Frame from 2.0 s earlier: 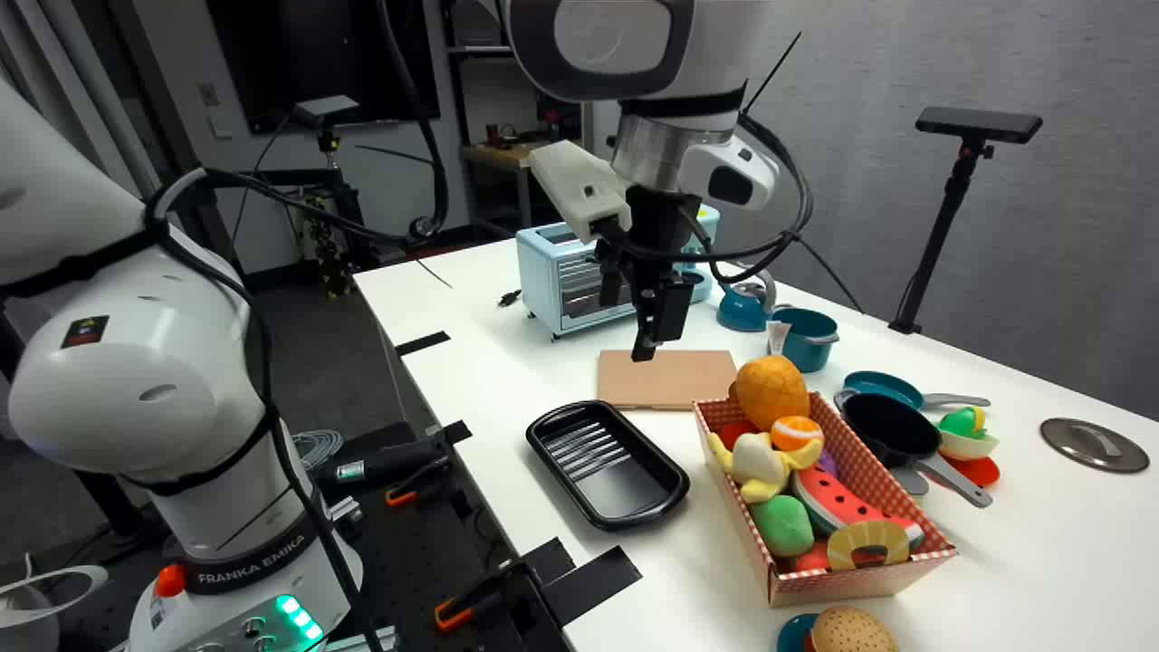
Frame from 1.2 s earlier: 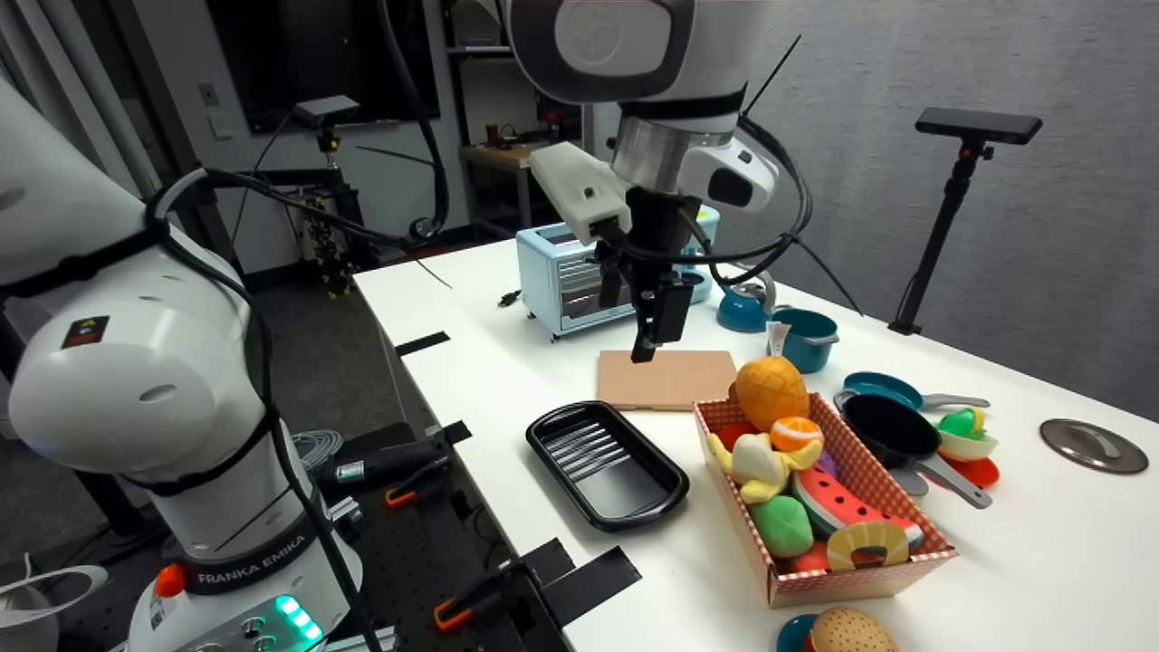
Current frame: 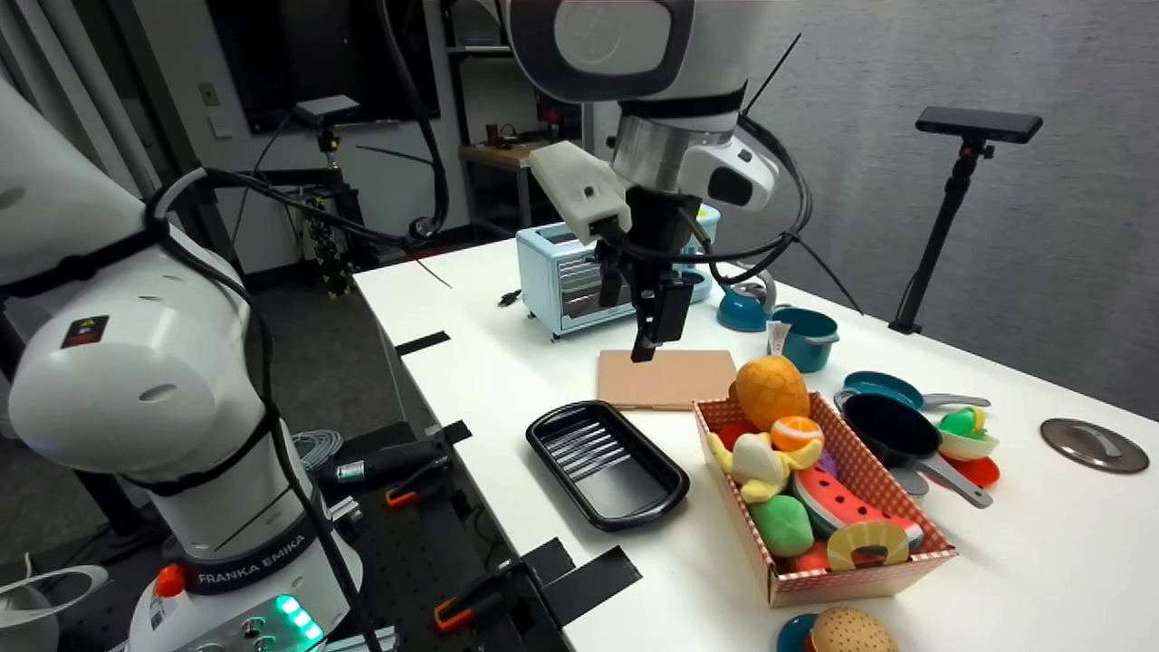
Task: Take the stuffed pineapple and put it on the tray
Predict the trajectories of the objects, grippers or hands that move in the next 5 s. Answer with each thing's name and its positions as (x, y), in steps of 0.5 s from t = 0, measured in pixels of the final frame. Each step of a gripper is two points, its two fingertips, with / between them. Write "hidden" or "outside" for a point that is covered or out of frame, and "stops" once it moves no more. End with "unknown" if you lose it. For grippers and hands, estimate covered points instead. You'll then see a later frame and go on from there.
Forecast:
gripper: (641, 360)/(609, 310) (641, 360)/(609, 310) (641, 360)/(609, 310) (641, 360)/(609, 310) (673, 349)/(639, 298) (741, 316)/(703, 267) (790, 306)/(749, 262) (792, 322)/(753, 281) (787, 344)/(751, 303) (789, 351)/(753, 311) (794, 370)/(759, 327)

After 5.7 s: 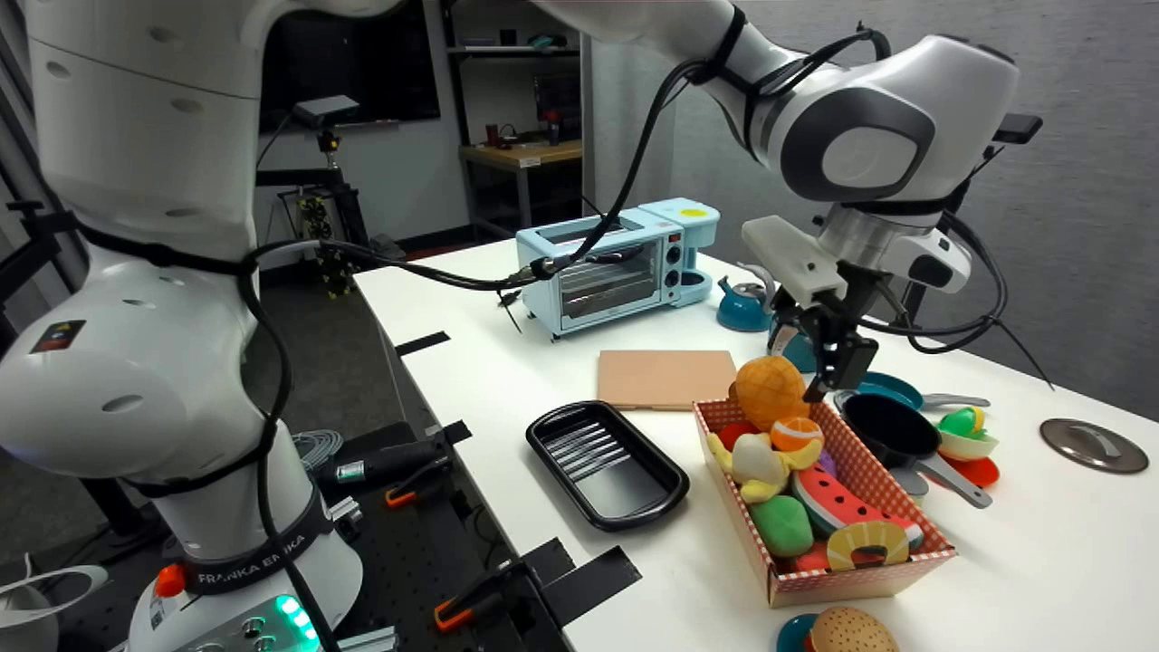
stuffed pineapple: (771, 397) (771, 397) (771, 397) (771, 397) (761, 402) (726, 423) (691, 433) (689, 424) (686, 415) (678, 415) (658, 432)
checkered basket of toy fruit: (819, 500) (819, 500) (819, 500) (819, 500) (818, 500) (809, 497) (791, 494) (799, 495) (808, 496) stops
stuffed banana: (761, 464) (761, 464) (761, 464) (760, 464) (758, 466) (746, 475) (718, 486) (738, 474) (758, 462) stops
gripper: (810, 401)/(776, 353) (830, 404)/(795, 355) (835, 382)/(799, 340) (816, 384)/(782, 345) (798, 400)/(766, 358) (748, 424)/(721, 376) (703, 438)/(681, 388) (680, 430)/(671, 403) (676, 397)/(676, 396) (676, 383)/(676, 382) (647, 389)/(646, 388)

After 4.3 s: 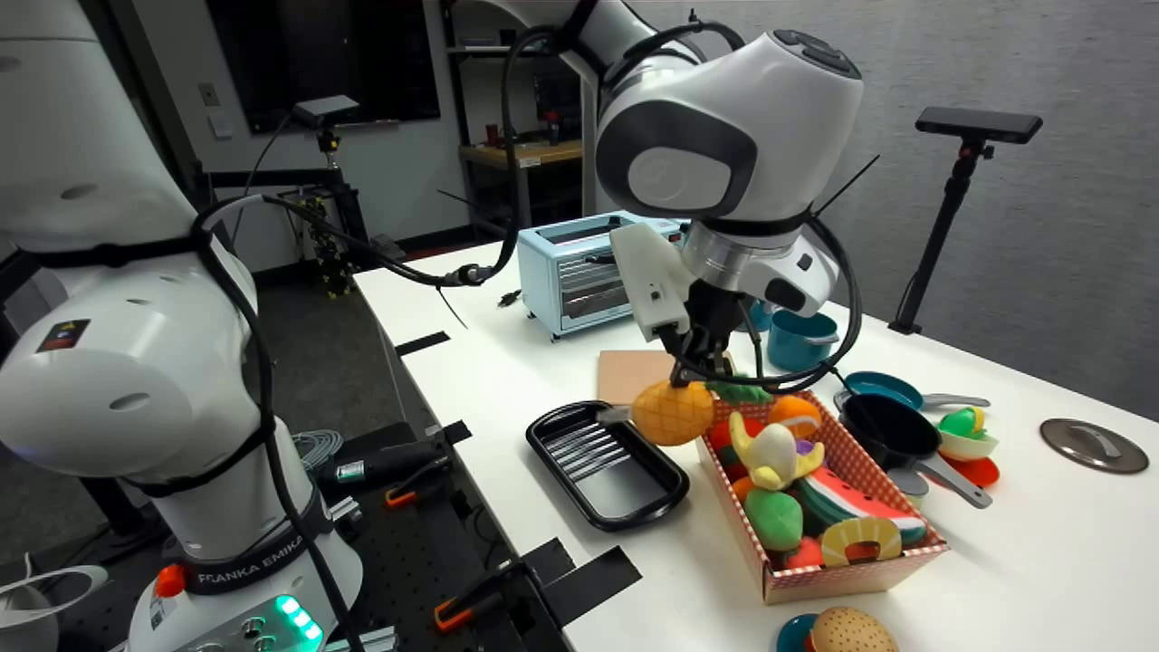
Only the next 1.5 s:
stuffed pineapple: (685, 409) (664, 426) (644, 443) (628, 456)
gripper: (678, 385)/(678, 385) (663, 382)/(663, 381) (619, 401)/(619, 400) (620, 408)/(605, 381)

